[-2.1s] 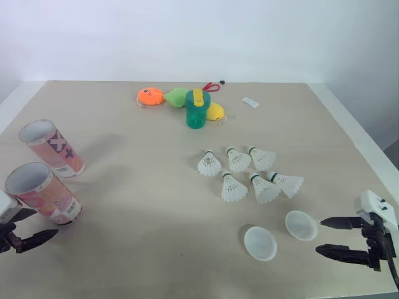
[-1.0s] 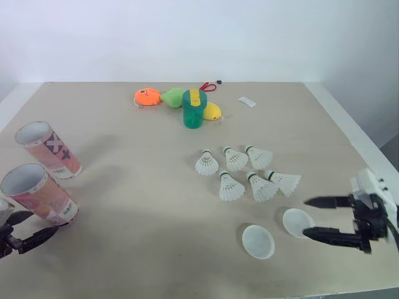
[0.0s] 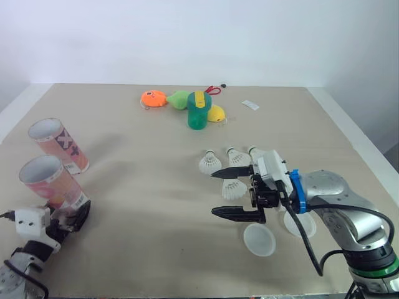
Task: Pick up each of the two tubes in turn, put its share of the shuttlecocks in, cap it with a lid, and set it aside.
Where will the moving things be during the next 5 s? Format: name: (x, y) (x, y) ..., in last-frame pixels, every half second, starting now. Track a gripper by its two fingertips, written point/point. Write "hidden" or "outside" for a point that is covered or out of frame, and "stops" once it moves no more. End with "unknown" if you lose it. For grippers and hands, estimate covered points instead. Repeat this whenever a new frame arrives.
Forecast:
pink patterned shuttlecock tube: (57, 186) (57, 186) (59, 185) (83, 184) (107, 183) (116, 187) (115, 191) (118, 190) (119, 190) stops
white shuttlecock: (233, 186) (233, 186) (233, 186) (233, 186) (232, 186) (232, 186) (232, 186) (233, 186) (232, 183) (229, 178) (201, 168)
white shuttlecock: (210, 163) (210, 163) (210, 163) (210, 163) (209, 163) (209, 162) (209, 162) (209, 162) (205, 159) (195, 150) (191, 143)
left gripper: (89, 201)/(57, 198) (94, 194)/(61, 192) (93, 193)/(62, 192) (105, 202)/(82, 192) (116, 210)/(102, 191) (113, 216)/(104, 194) (105, 218)/(99, 196) (108, 217)/(101, 195) (109, 216)/(103, 195) stops
right gripper: (211, 211)/(211, 175) (211, 209)/(211, 174) (212, 212)/(213, 178) (219, 208)/(228, 177) (227, 204)/(243, 176) (219, 205)/(239, 182) (208, 203)/(230, 187) (209, 193)/(233, 184) (213, 188)/(234, 184) (219, 185)/(228, 184) (201, 179)/(206, 177)

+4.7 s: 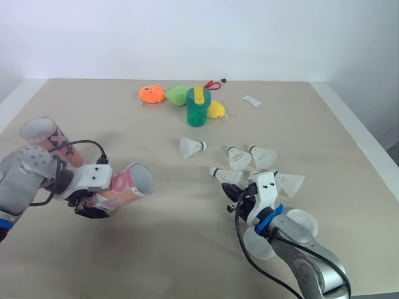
white shuttlecock: (228, 176) (183, 163) (143, 175) hidden hidden hidden hidden hidden hidden hidden hidden
white shuttlecock: (191, 147) (191, 141) (191, 140) hidden hidden hidden hidden hidden hidden hidden (195, 116)
round white plastic lid: (259, 242) (259, 241) (259, 240) (256, 239) (252, 238) stops
right gripper: (222, 184)/(226, 184) (187, 175)/(192, 173) (148, 186)/(152, 181) (155, 174)/(163, 167) (163, 162)/(175, 153) (170, 149)/(186, 138) (185, 149)/(198, 137) (194, 148)/(208, 135) (201, 145)/(212, 136) (199, 140)/(206, 135) (192, 128)/(196, 126)

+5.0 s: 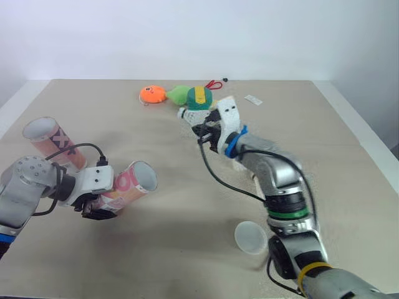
pink patterned shuttlecock tube: (125, 188) (126, 187) (128, 186) (132, 186) (134, 187) stops
pink patterned shuttlecock tube: (57, 146) (58, 146) (60, 145) (65, 145) (69, 145) (69, 146) (69, 146) (68, 145) stops
white shuttlecock: (195, 116) (163, 167) (147, 173) hidden hidden hidden hidden hidden hidden hidden hidden
white shuttlecock: (266, 186) (266, 186) (267, 187) (268, 188) (270, 188) (272, 189) (262, 186) (200, 175) (171, 176) (154, 181) hidden
left gripper: (118, 216)/(110, 194) (119, 214)/(111, 193) (121, 214)/(113, 192) (124, 213)/(117, 192) (127, 213)/(119, 192) stops
right gripper: (192, 128)/(196, 126) (175, 177)/(179, 172) (148, 183)/(149, 164) (201, 199)/(214, 181) (244, 209)/(269, 194) (249, 192)/(275, 190) (250, 190)/(258, 190) (195, 184)/(200, 181) (173, 170)/(175, 162) (161, 154)/(161, 142) (151, 175)/(152, 168)

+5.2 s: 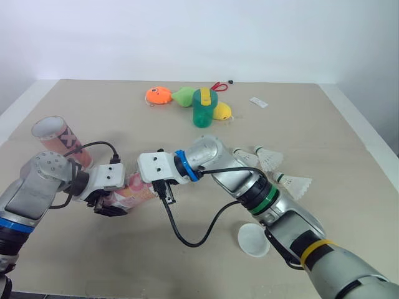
pink patterned shuttlecock tube: (135, 189) (142, 185) (151, 180) (170, 173) (173, 174) (171, 175) stops
pink patterned shuttlecock tube: (65, 145) (65, 144) (65, 144) (60, 146) (58, 149) (57, 151) stops
white shuttlecock: hidden hidden (161, 171) (172, 161) (173, 162) (171, 164) (170, 163) (171, 165) hidden hidden hidden
round white plastic lid: (254, 240) (255, 240) (255, 240) (253, 239) (251, 238) (250, 235) (221, 197) (186, 157) (174, 153) (171, 157) (170, 157)
left gripper: (128, 213)/(120, 192) (136, 211)/(128, 190) (150, 207)/(139, 187) (184, 195)/(164, 180) (189, 196)/(168, 180) (187, 198)/(167, 182) stops
right gripper: (147, 183)/(148, 178) (163, 176)/(164, 172) (186, 177)/(186, 169) (237, 206)/(234, 179) (246, 226)/(243, 195) (242, 225)/(241, 215) (216, 183)/(218, 180) (180, 144)/(180, 139) (168, 141)/(168, 137) (165, 146)/(165, 142) (163, 147)/(163, 143)

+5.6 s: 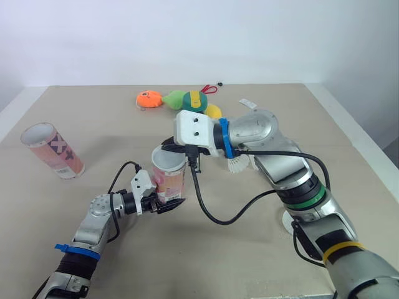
pink patterned shuttlecock tube: (169, 176) (168, 178) (169, 179) (171, 180) (169, 180) (163, 180) (157, 181) (156, 181) (163, 182) (168, 180) (205, 155)
pink patterned shuttlecock tube: (55, 152) (54, 155) (56, 155) (58, 155) (56, 155) (49, 156) (43, 156) (39, 156) (39, 155) (41, 154) (46, 151)
round white plastic lid: (169, 158) (168, 160) (169, 162) (171, 163) (169, 164) (162, 164) (154, 165) (153, 166) (161, 167) (167, 165) (211, 136)
left gripper: (185, 199)/(165, 183) (184, 201)/(164, 186) (185, 202)/(165, 186) (186, 203)/(166, 187) (181, 204)/(163, 188) (167, 208)/(154, 188) (154, 211)/(144, 188) (150, 214)/(143, 188) (161, 216)/(153, 189) (153, 205)/(145, 179) (170, 181)/(163, 153)
right gripper: (161, 148)/(161, 144) (160, 152)/(160, 148) (163, 157)/(163, 154) (166, 163)/(166, 159) (170, 172)/(171, 165) (176, 186)/(179, 172) (181, 201)/(187, 178) (177, 210)/(185, 182) (159, 209)/(167, 183) (160, 206)/(172, 181) (190, 177)/(208, 162)

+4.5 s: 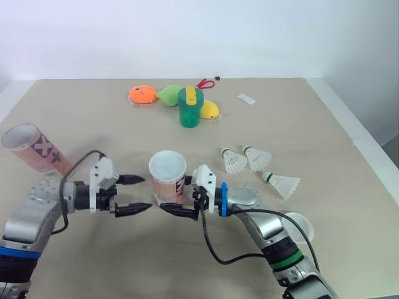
pink patterned shuttlecock tube: (168, 180) (205, 155) (273, 149) (352, 163) (367, 168) (365, 168) (363, 168) (361, 167) (360, 167) (361, 168) (363, 169)
pink patterned shuttlecock tube: (41, 154) (46, 151) (50, 150) (52, 151) (53, 151) (54, 150) (55, 148) (55, 147) (55, 145) (56, 141) (60, 138)
round white plastic lid: (167, 165) (211, 136) (287, 130) (374, 146) (392, 151) (390, 152) (388, 151) (385, 151) (384, 151) (386, 152) (388, 153)
left gripper: (153, 205)/(145, 179) (170, 181)/(163, 153) (209, 175)/(202, 147) (257, 180)/(247, 151) (263, 175)/(252, 148) (203, 172)/(185, 154) (129, 170)/(103, 164) (83, 163)/(53, 164) (83, 153)/(54, 155) (86, 149)/(57, 149) (88, 147)/(60, 146)
right gripper: (160, 206)/(172, 181) (190, 177)/(208, 162) (251, 167)/(274, 157) (325, 173)/(351, 167) (335, 180)/(366, 179) (279, 181)/(304, 171) (212, 181)/(226, 159) (166, 180)/(175, 150) (158, 175)/(169, 146) (166, 168)/(180, 142) (177, 166)/(194, 141)

